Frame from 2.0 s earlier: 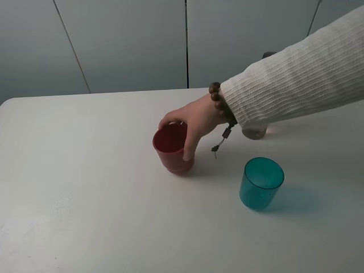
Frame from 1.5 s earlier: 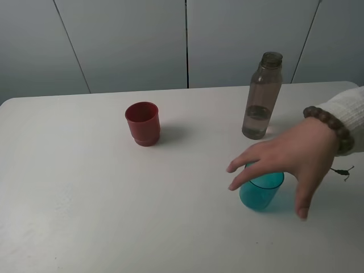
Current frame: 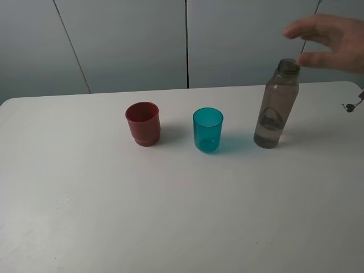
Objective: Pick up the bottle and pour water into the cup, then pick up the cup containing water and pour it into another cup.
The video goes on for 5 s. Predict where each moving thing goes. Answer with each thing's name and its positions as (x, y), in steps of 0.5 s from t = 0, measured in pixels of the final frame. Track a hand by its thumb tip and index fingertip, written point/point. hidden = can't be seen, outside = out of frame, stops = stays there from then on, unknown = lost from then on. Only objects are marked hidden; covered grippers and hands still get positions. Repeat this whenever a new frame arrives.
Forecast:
red cup: (143, 123) (145, 125) (151, 130) (160, 139) stops
teal translucent cup: (208, 130) (208, 130) (208, 130) (208, 126) (209, 113) stops
smoky translucent water bottle: (277, 105) (277, 105) (277, 105) (277, 105) (277, 105) (277, 105) (277, 105) (277, 105) (277, 105) (276, 104) (260, 124)
orange cloth: hidden hidden hidden hidden hidden hidden (233, 213) (351, 145) (307, 118) (311, 115) (327, 121)
human hand with bead bracelet: (299, 61)/(286, 34) (195, 152)/(173, 133) (174, 136)/(159, 121) (211, 143)/(187, 116) (209, 126)/(187, 107) outside (250, 234)/(203, 230) outside (309, 114)/(286, 104) (294, 100)/(278, 83) (268, 111)/(252, 88)

